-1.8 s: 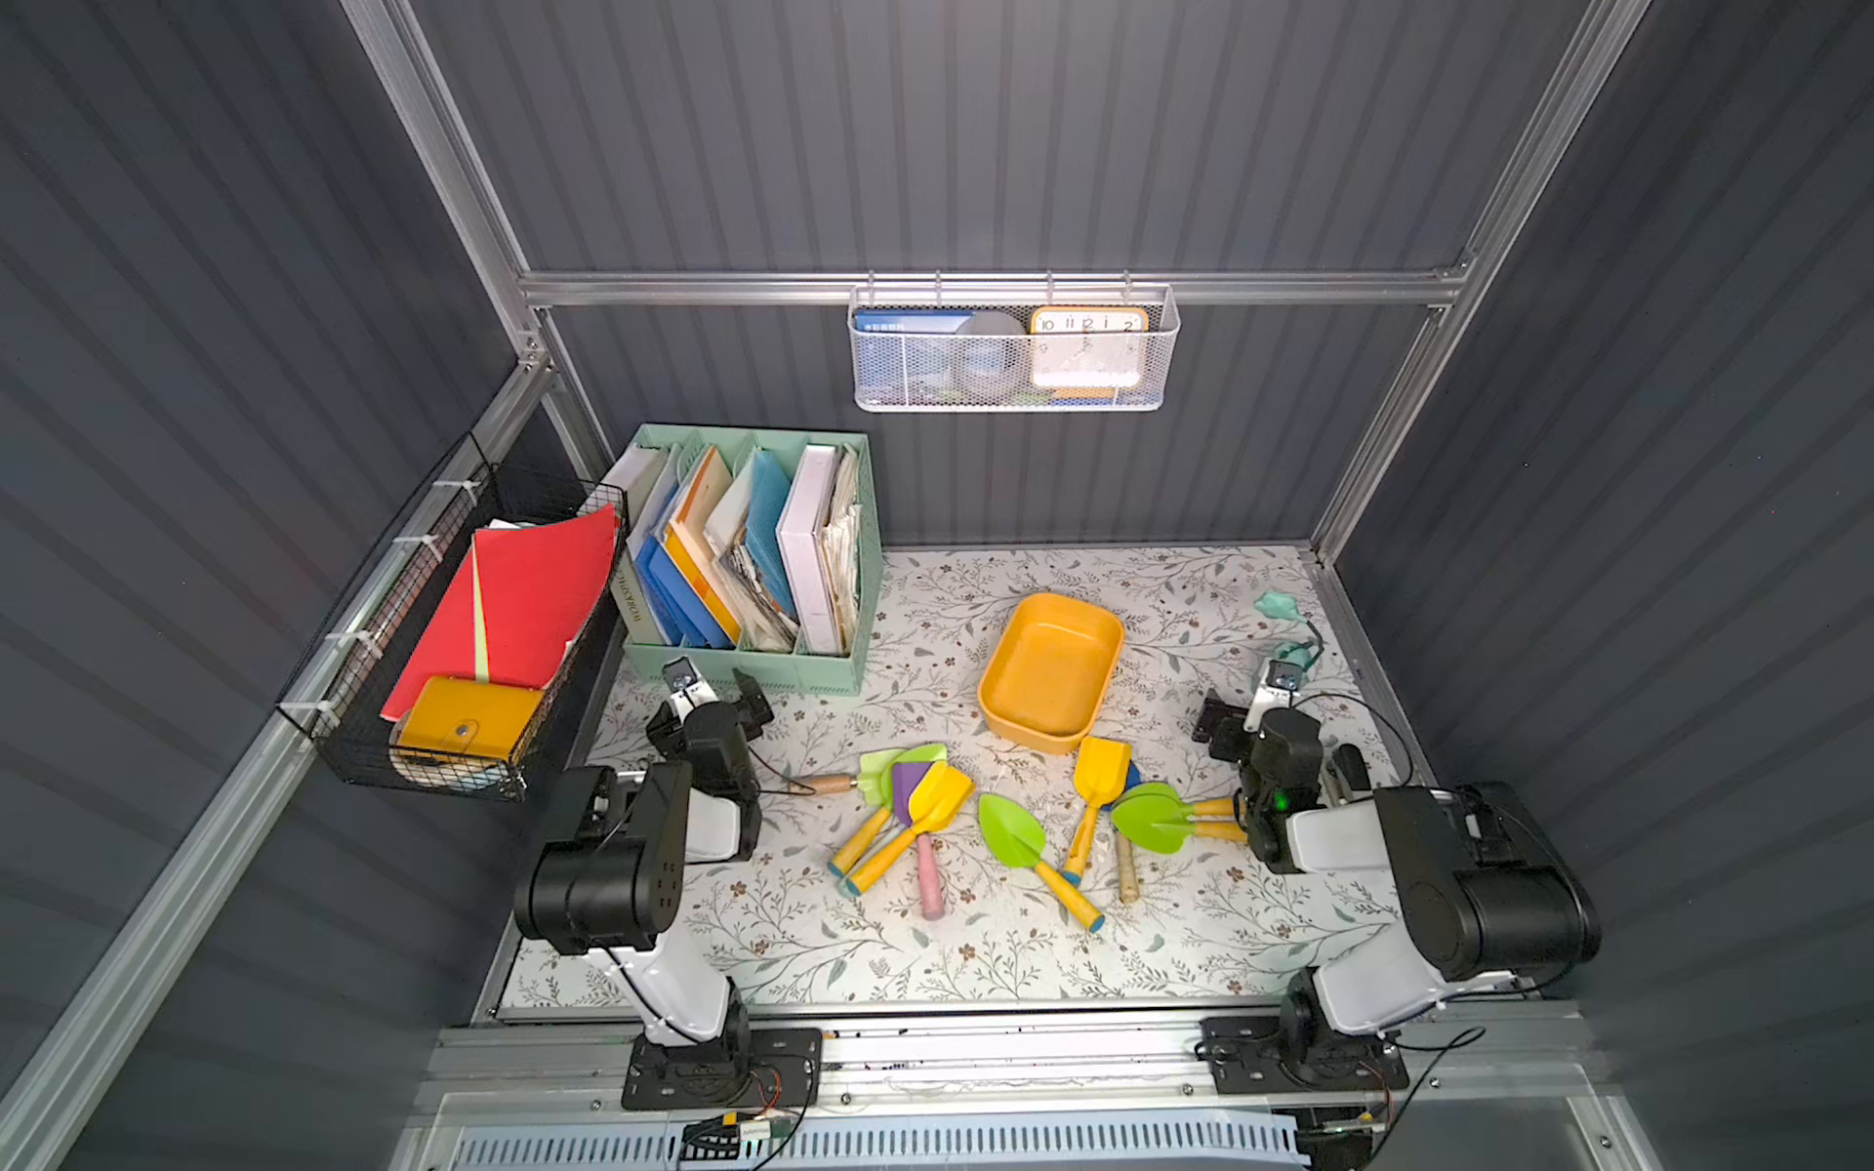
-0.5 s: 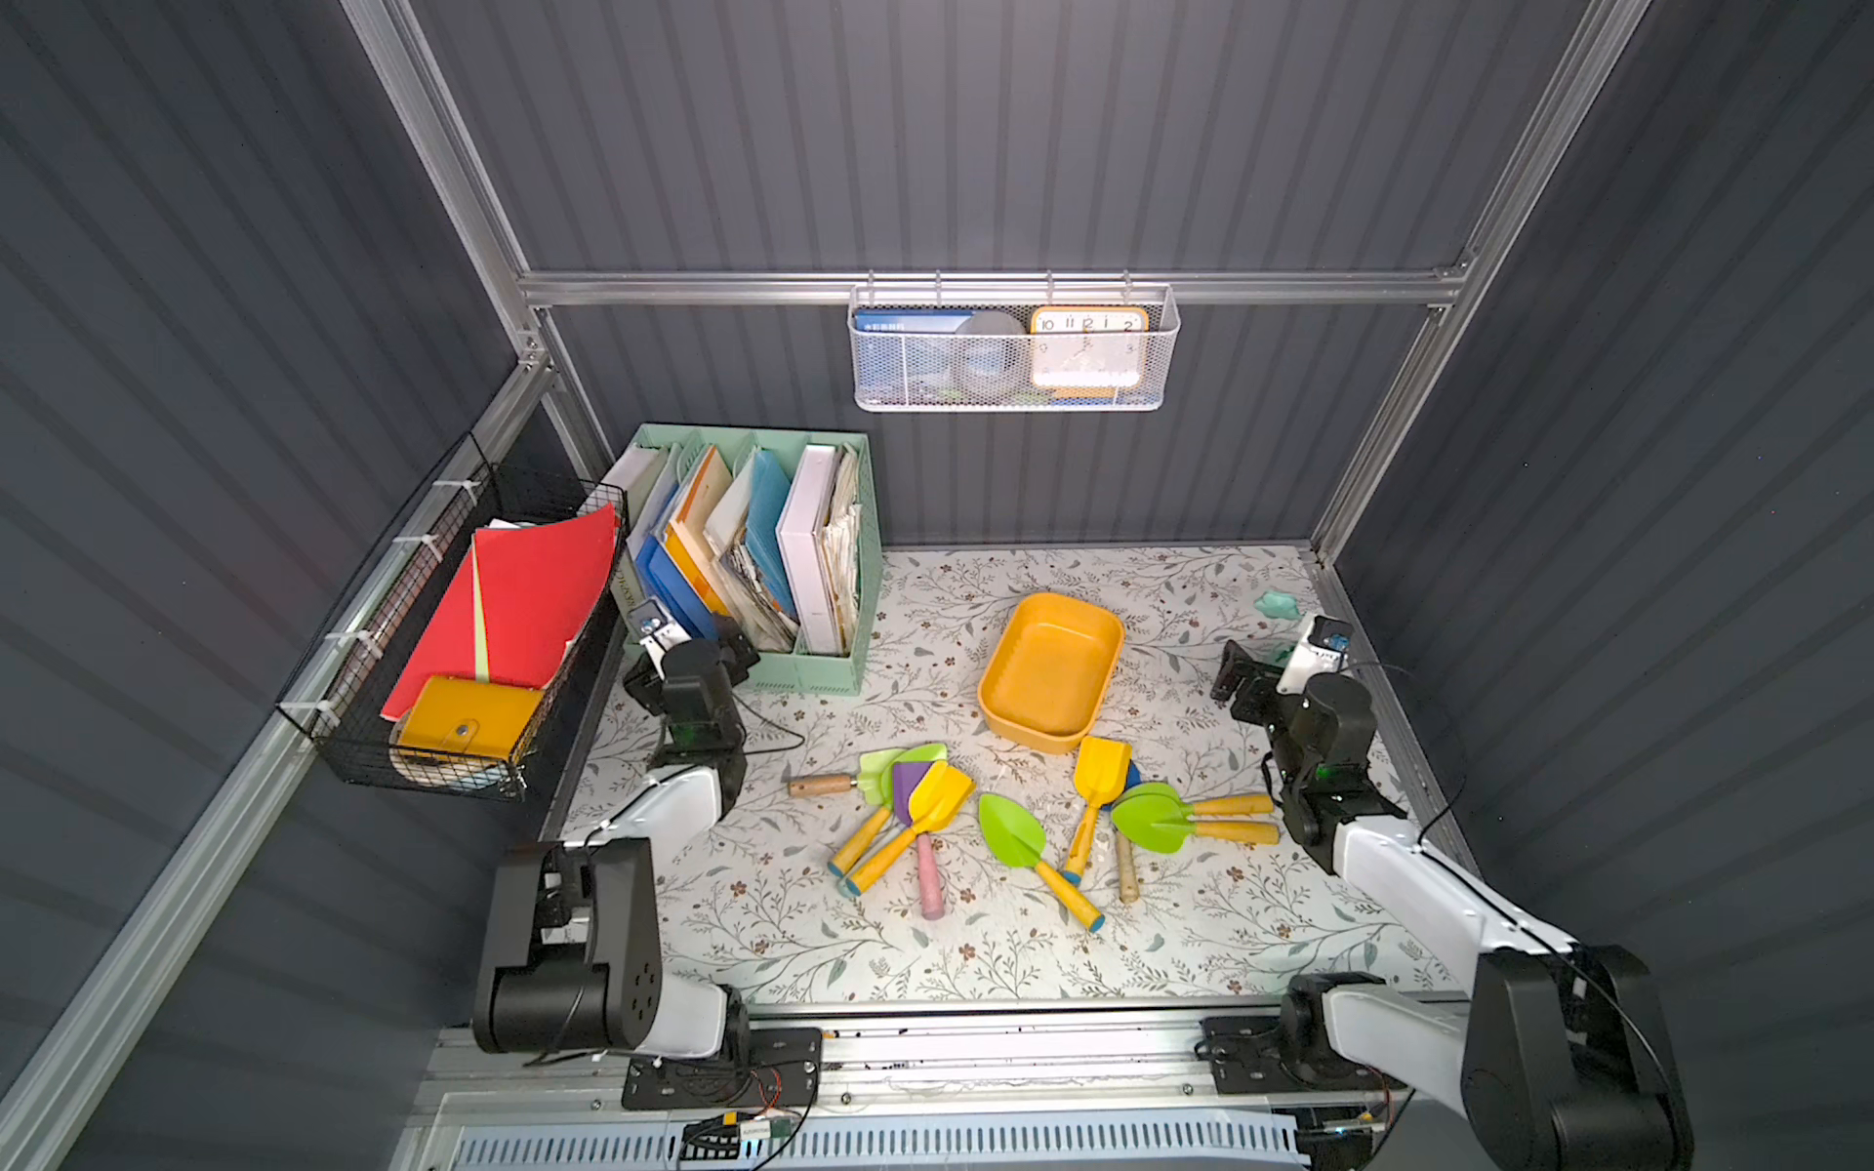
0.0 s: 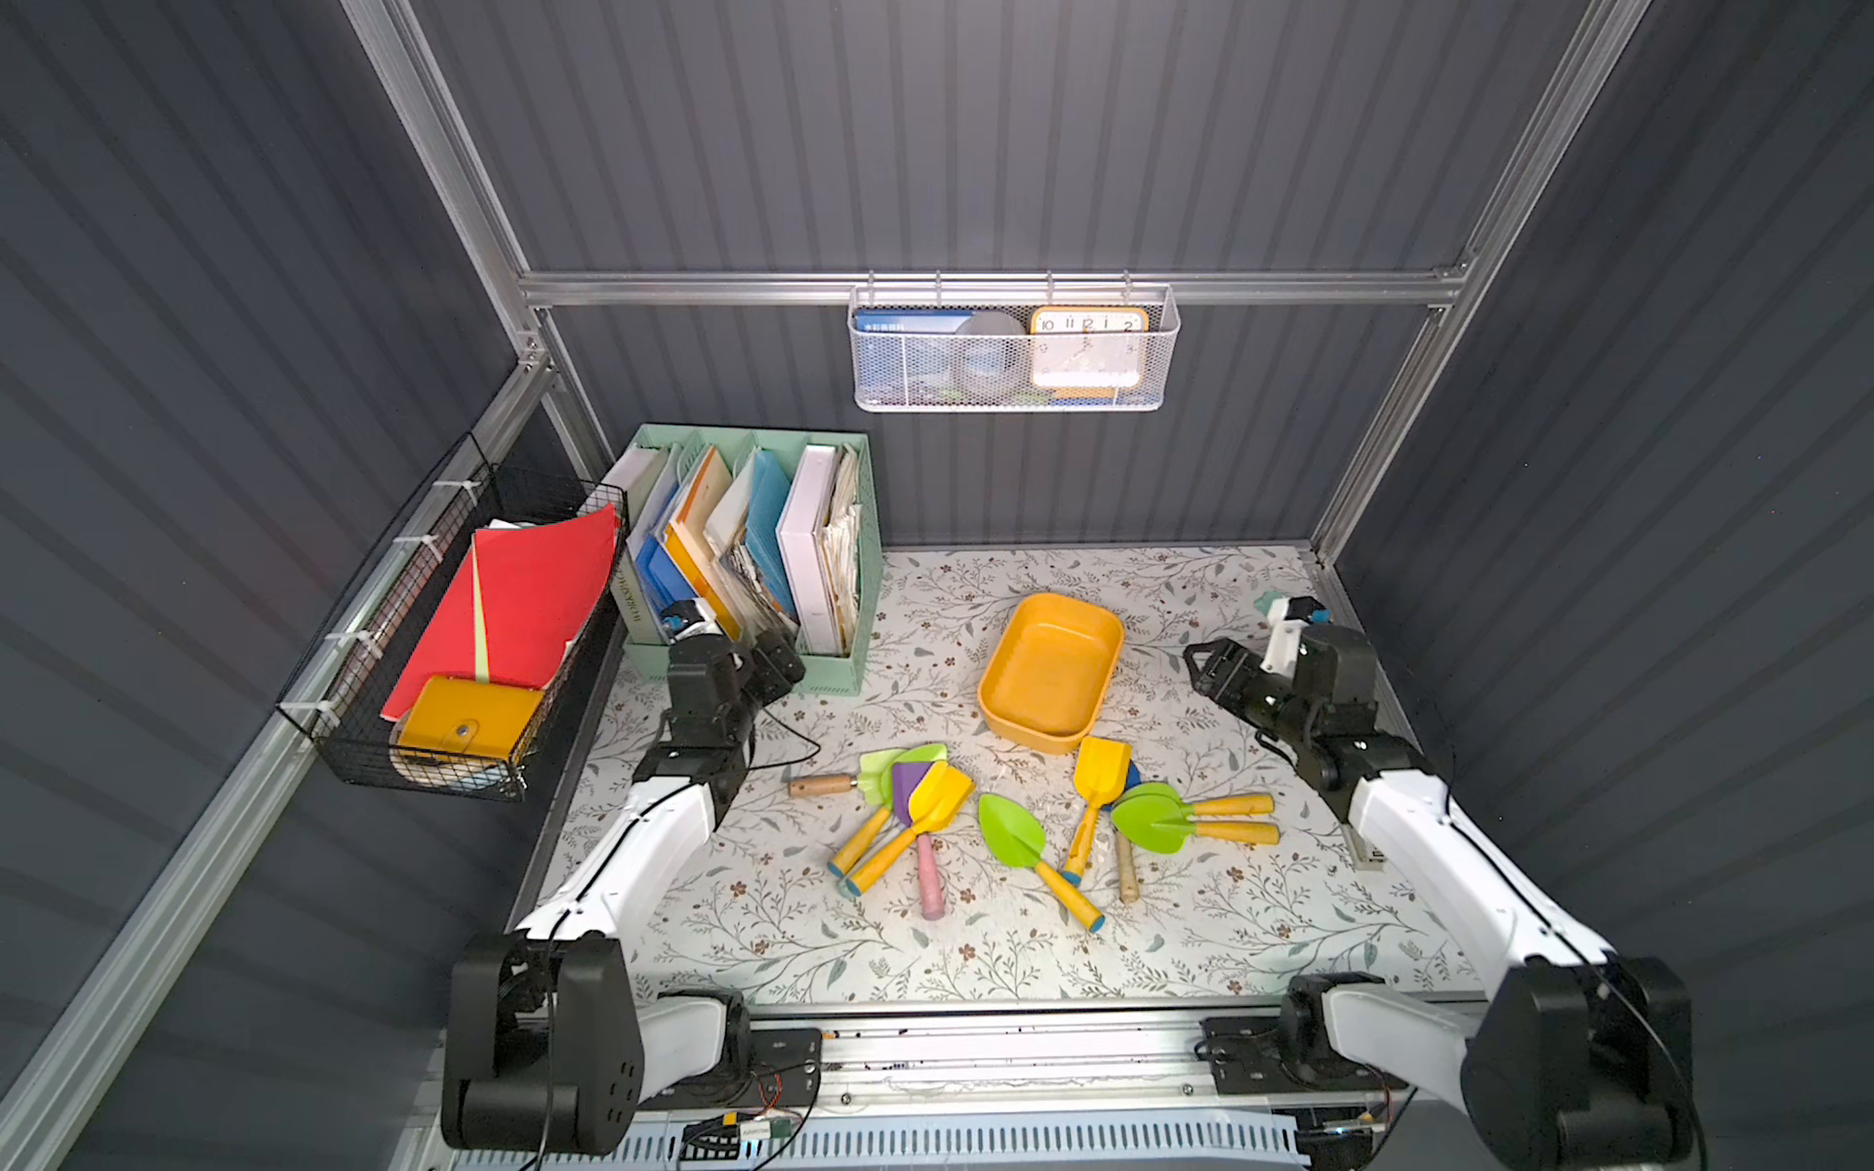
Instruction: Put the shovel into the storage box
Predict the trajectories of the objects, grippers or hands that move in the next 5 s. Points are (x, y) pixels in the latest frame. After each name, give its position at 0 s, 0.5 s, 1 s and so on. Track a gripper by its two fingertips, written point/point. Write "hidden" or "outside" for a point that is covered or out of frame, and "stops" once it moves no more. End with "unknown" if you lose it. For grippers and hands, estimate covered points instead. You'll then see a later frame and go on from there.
robot's left gripper: (742, 663)/(788, 636) (814, 730)/(858, 709) (812, 760)/(854, 737) (819, 767)/(861, 745) (832, 785)/(877, 765) (842, 789)/(887, 772) (859, 822)/(897, 812) (886, 841)/(921, 840) (908, 837)/(932, 839) (916, 836)/(928, 837) (922, 816)/(933, 816)
robot's right gripper: (1185, 653)/(1220, 672) (1107, 673)/(1143, 694) (1078, 698)/(1099, 706) (1080, 700)/(1093, 703) (1073, 708)/(1084, 709) (1064, 707)/(1092, 709) (1089, 698)/(1121, 702) (1108, 743)/(1141, 748) stops

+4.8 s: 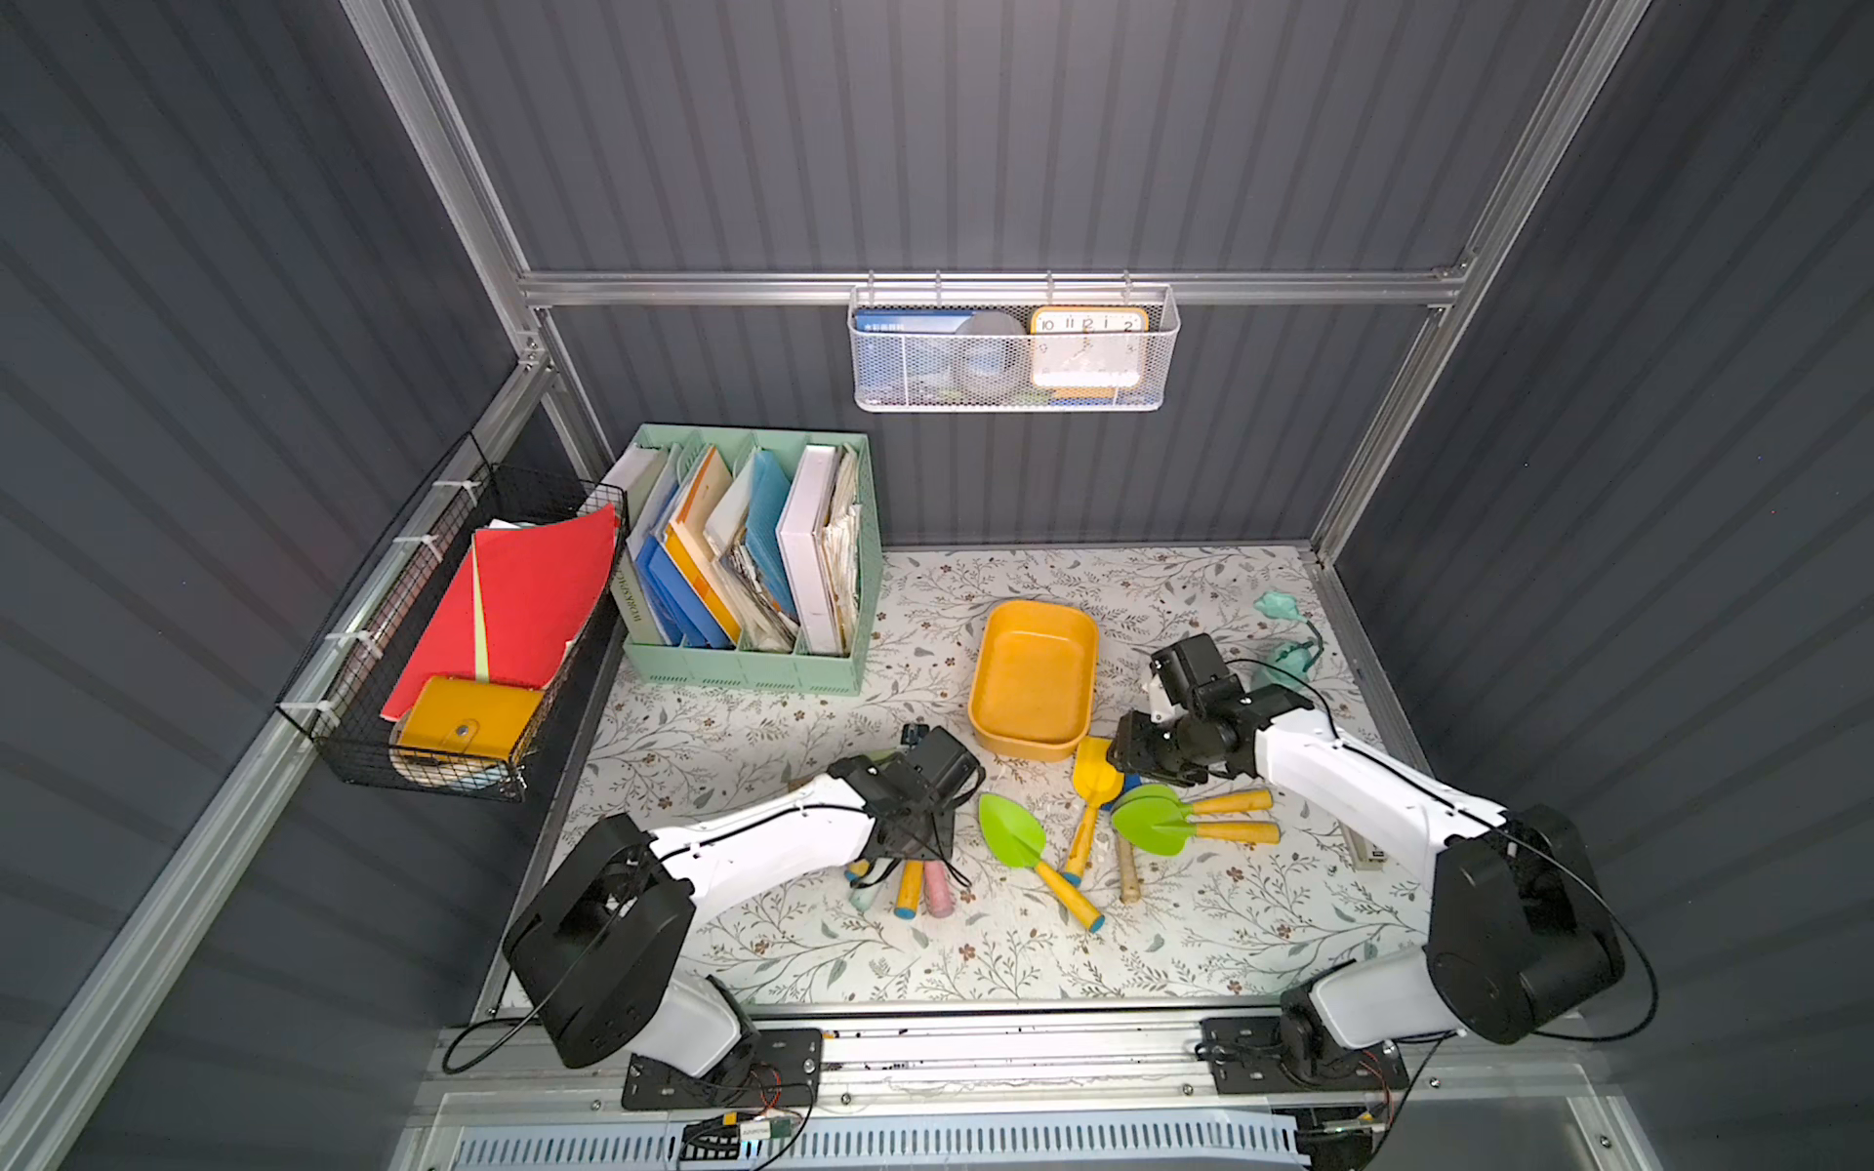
yellow shovel: (919, 843) (967, 762) (1005, 686) (1011, 648) (995, 670) (986, 677) stops
robot's left gripper: (915, 831)/(927, 832) (939, 781)/(951, 780) (1002, 665)/(1012, 665) (1017, 648)/(1027, 649) (994, 678)/(1004, 678) (984, 686)/(993, 685) (974, 675)/(1001, 673) (957, 657)/(993, 655) (913, 714)/(954, 711) (880, 770)/(922, 762) (904, 826)/(944, 816)
robot's right gripper: (1108, 757)/(1139, 763) (1106, 748)/(1138, 755) (1108, 737)/(1139, 744) (1122, 750)/(1154, 759) (1120, 752)/(1152, 761) (1116, 756)/(1147, 765) (1115, 754)/(1146, 763) (1111, 752)/(1142, 760) (1089, 773)/(1121, 777) (1067, 797)/(1100, 797) (1055, 810)/(1090, 808)

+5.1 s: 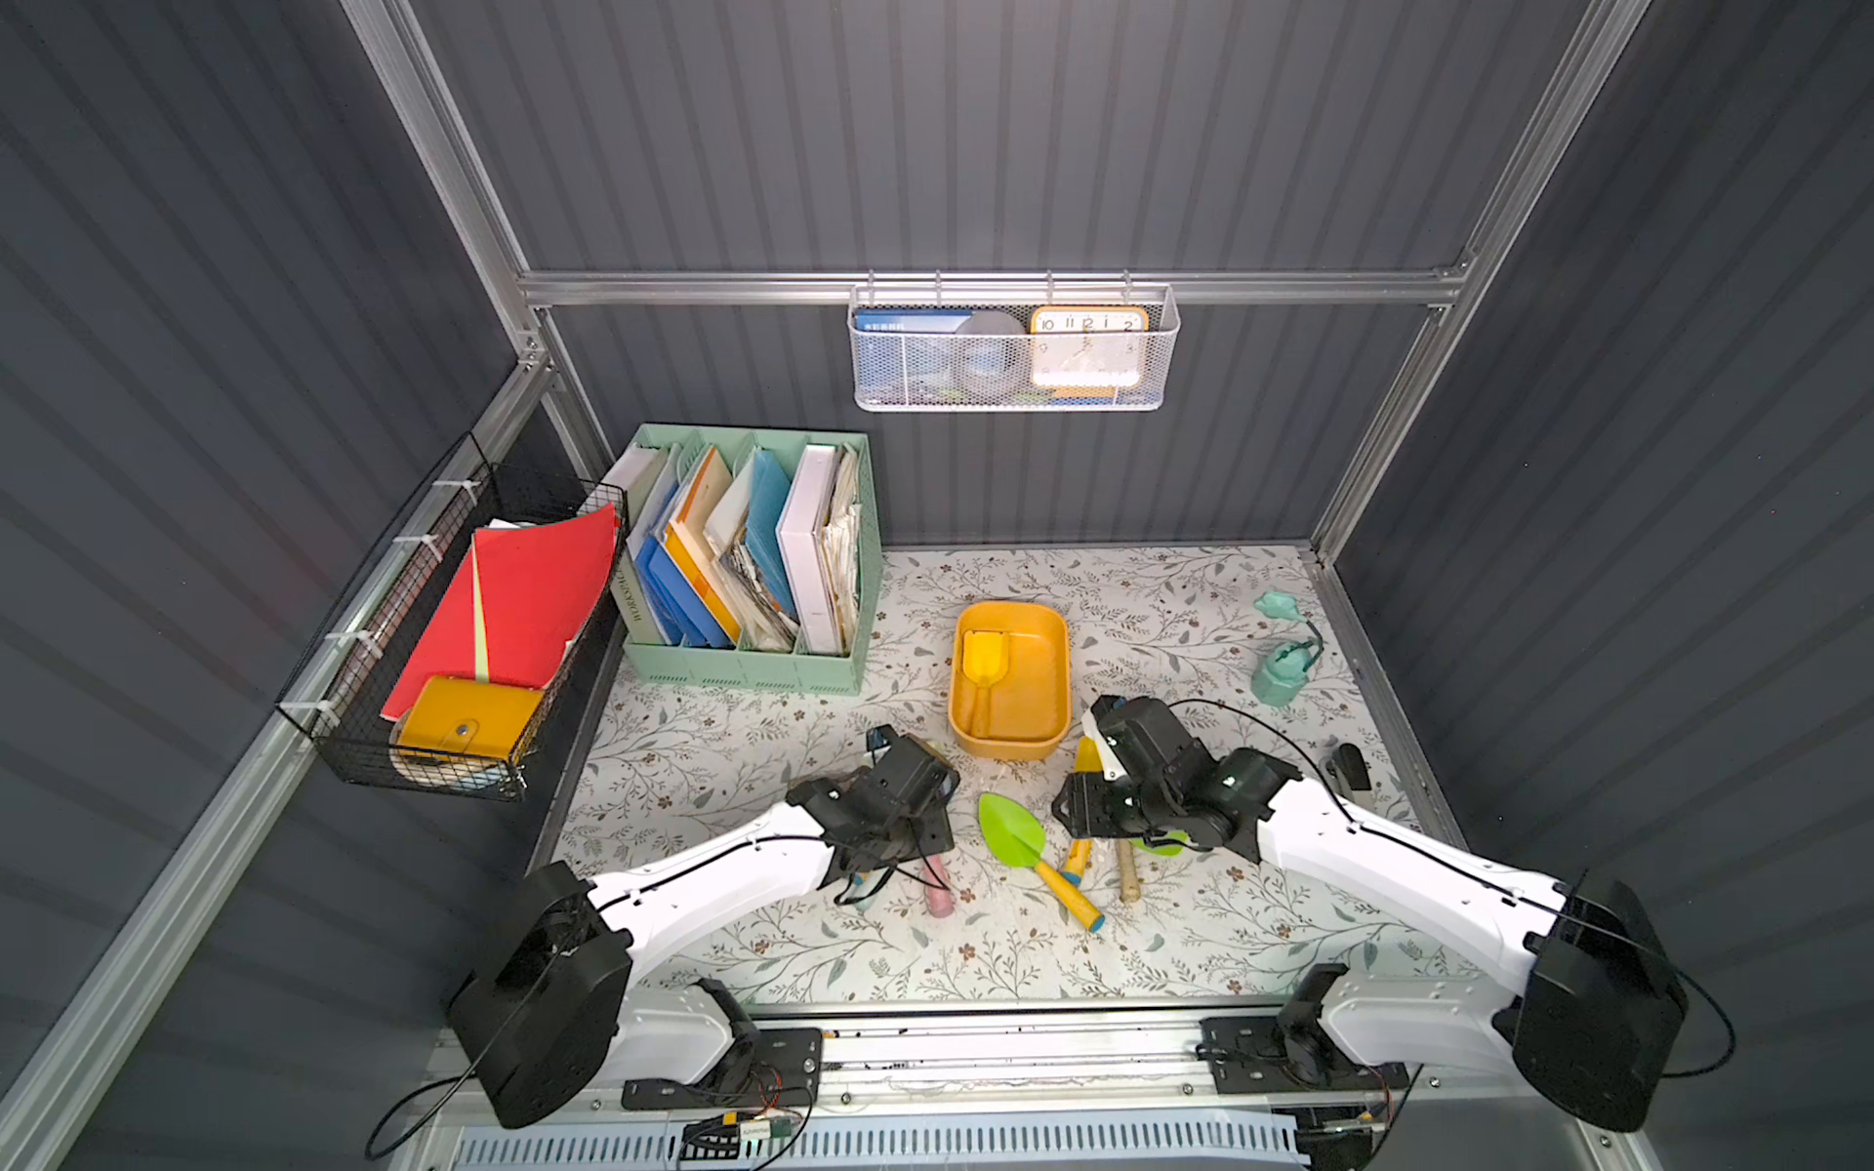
purple shovel with pink handle: (925, 828) (935, 827) (944, 826) (946, 817) (968, 776) (983, 728) (998, 680) (1008, 666) (1013, 678) stops
robot's left gripper: (906, 833)/(944, 822) (924, 869)/(952, 861) (947, 862)/(962, 858) (941, 854)/(957, 850) (958, 813)/(975, 809) (989, 770)/(1005, 768) (990, 710)/(1005, 708) (1007, 688)/(1022, 687) (1002, 698)/(1016, 697) stops

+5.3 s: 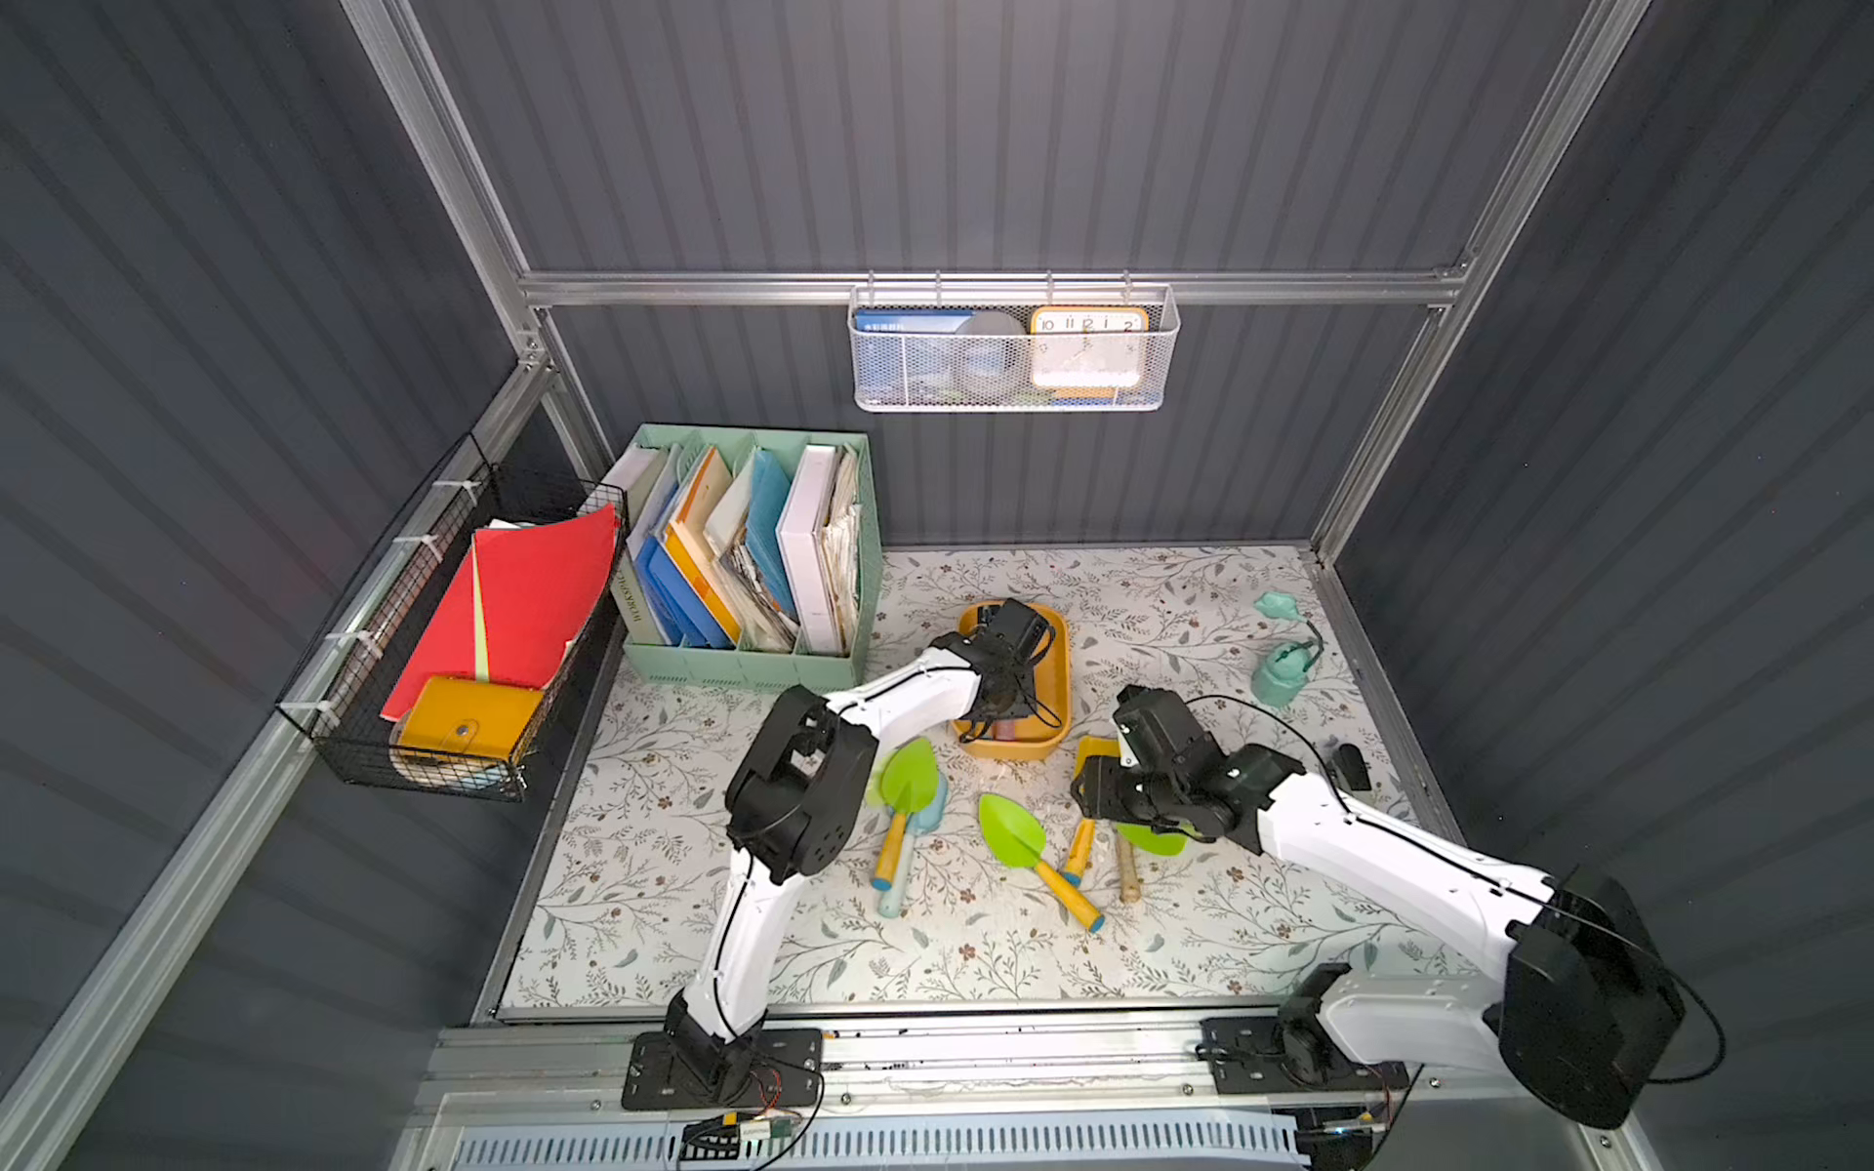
green shovel with yellow handle: (902, 808) (902, 808) (902, 808) (902, 808) (902, 808) (902, 808) (902, 808) (900, 809) (898, 802) (914, 764) (949, 711)
robot's left gripper: (997, 701)/(1017, 699) (993, 702)/(1016, 699) (975, 688)/(1002, 684) (938, 736)/(966, 732) (905, 778)/(933, 772) (876, 819)/(905, 812) (875, 836)/(903, 829) (880, 848)/(901, 844) (884, 840)/(899, 837) (905, 799)/(920, 796) (949, 743)/(964, 741)
robot's right gripper: (1073, 790)/(1108, 792) (1075, 787)/(1110, 789) (1074, 787)/(1110, 789) (1061, 793)/(1095, 793) (1033, 808)/(1066, 805) (1018, 823)/(1049, 817) (1027, 823)/(1060, 817) (1029, 823)/(1063, 818) (1030, 822)/(1063, 816) (1036, 813)/(1070, 809) (1069, 797)/(1103, 797)

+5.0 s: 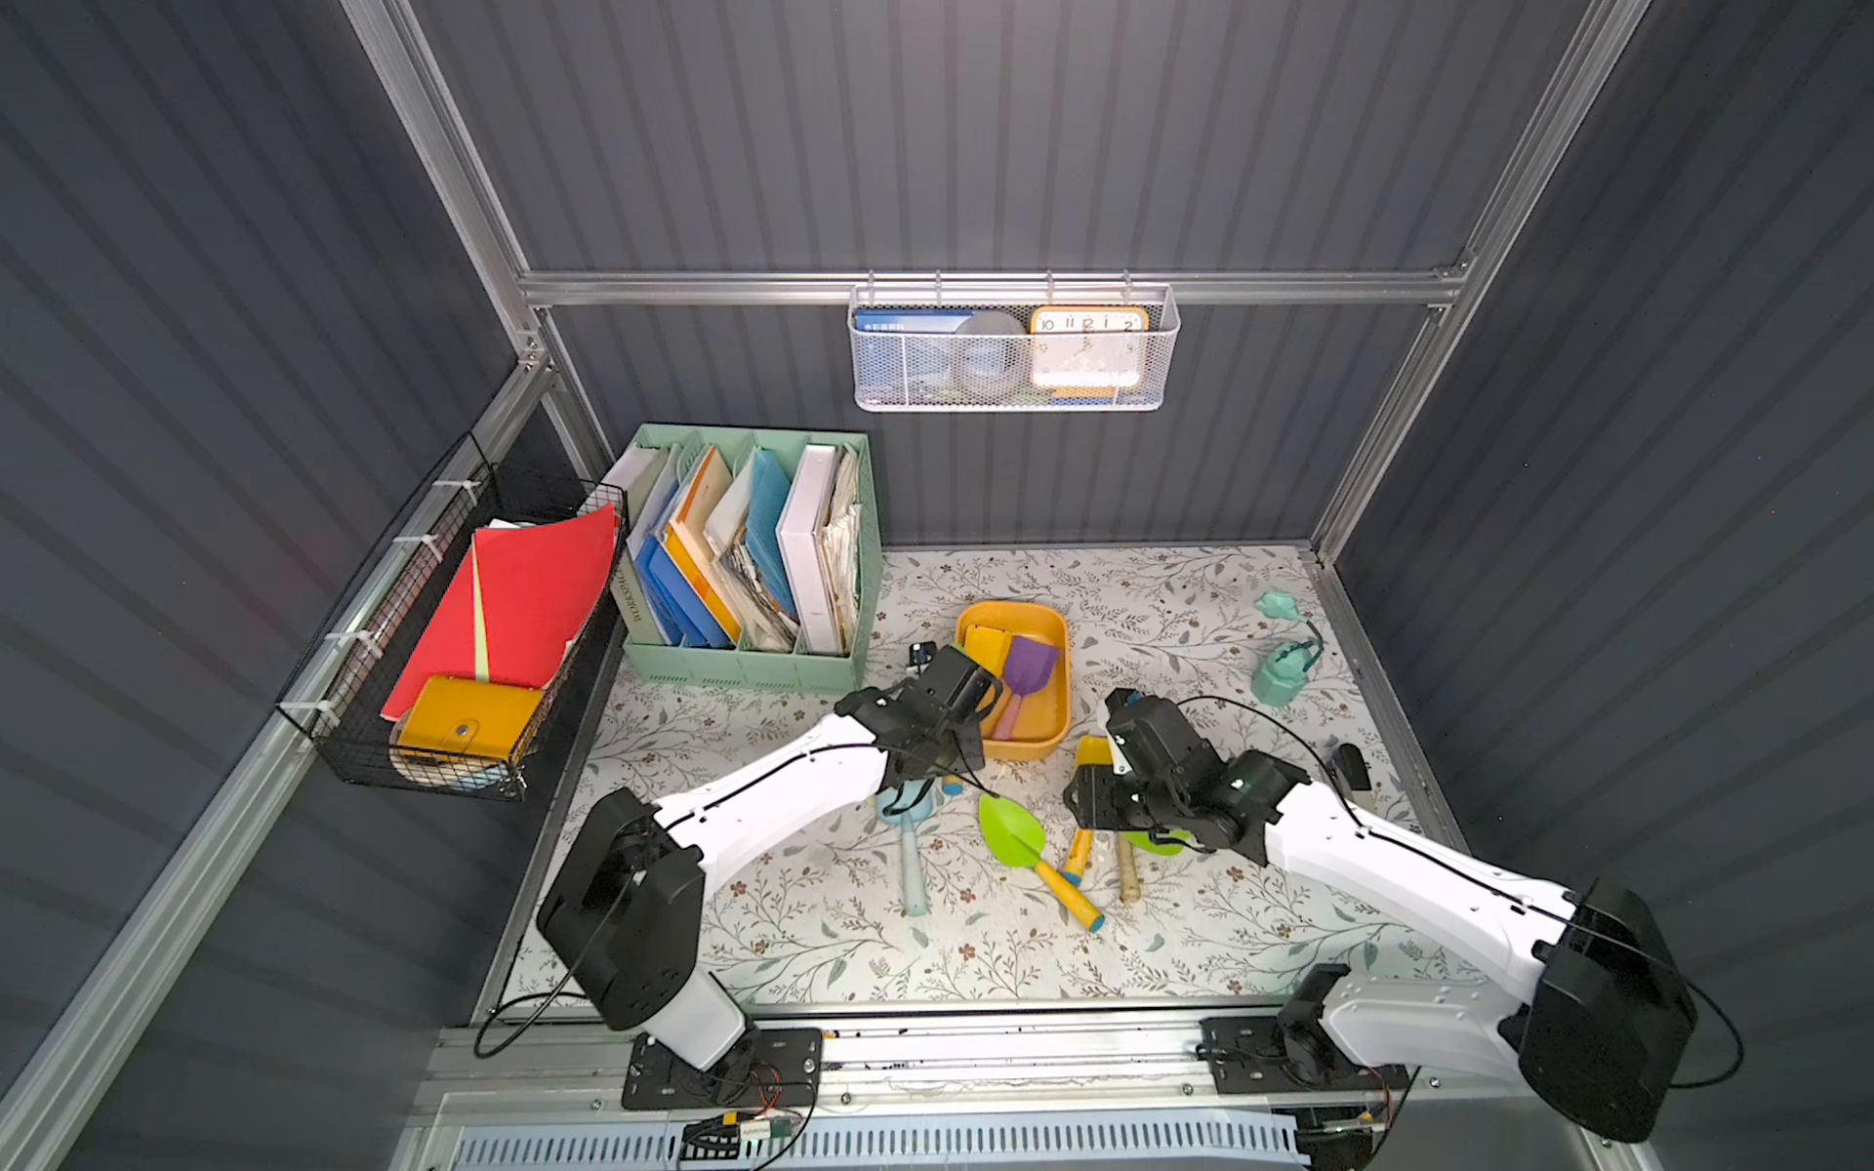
green shovel with yellow handle: (946, 714) (998, 667) stops
yellow shovel: (1092, 805) (1092, 805) (1092, 805) (1092, 805) (1092, 805) (1092, 805) (1092, 805) (1092, 805) (1092, 798) (1101, 773) (1092, 735)
robot's left gripper: (946, 746)/(960, 744) (987, 694)/(1000, 693) (996, 682)/(998, 682) (993, 688)/(1008, 686) (978, 698)/(1004, 696) (963, 688)/(1010, 683) (945, 713)/(990, 707) (942, 725)/(986, 719) (942, 728)/(986, 722) (938, 737)/(983, 727) (926, 751)/(972, 740)
robot's right gripper: (1066, 797)/(1101, 796) (1083, 803)/(1118, 804) (1084, 801)/(1119, 803) (1081, 791)/(1116, 794) (1080, 793)/(1117, 797) (1079, 811)/(1118, 818) (1074, 830)/(1108, 836) (1073, 841)/(1098, 847) (1077, 837)/(1090, 840) (1093, 806)/(1106, 809) (1086, 766)/(1099, 768)

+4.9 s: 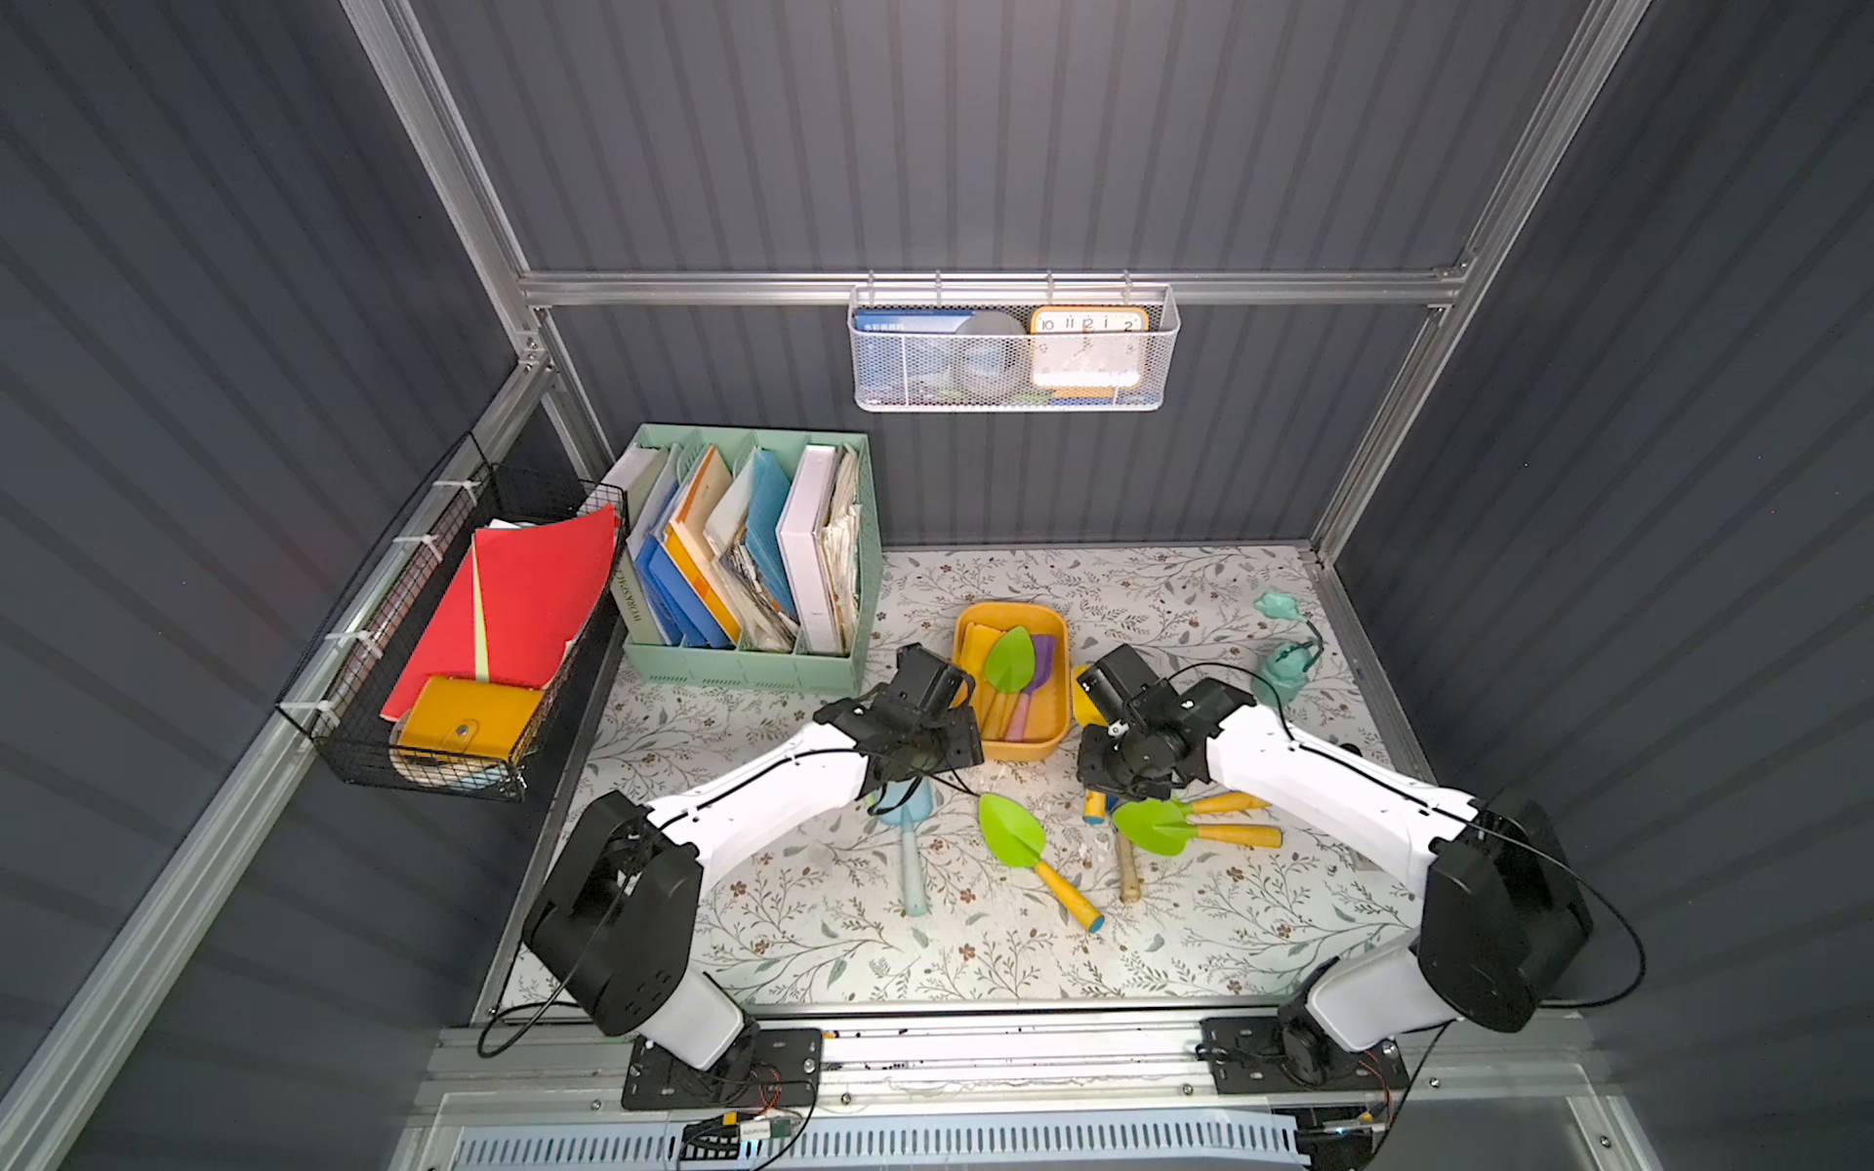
yellow shovel: (1098, 747) (1066, 691) (1037, 662) (1037, 670) stops
robot's left gripper: (930, 748)/(976, 738) (917, 760)/(963, 747) (914, 766)/(960, 752) (911, 772)/(958, 758) (911, 772)/(957, 757) (904, 770)/(950, 754) (897, 772)/(944, 756) (882, 797)/(928, 780) (880, 837)/(922, 821) (892, 867)/(927, 855) (901, 871)/(923, 864)
robot's right gripper: (1090, 776)/(1103, 779) (1064, 729)/(1077, 730) (1036, 691)/(1048, 693) (1037, 697)/(1048, 699) (1035, 701)/(1054, 704) (1035, 696)/(1059, 700) (1039, 717)/(1070, 722) (1049, 752)/(1082, 756) (1054, 785)/(1088, 787) stops

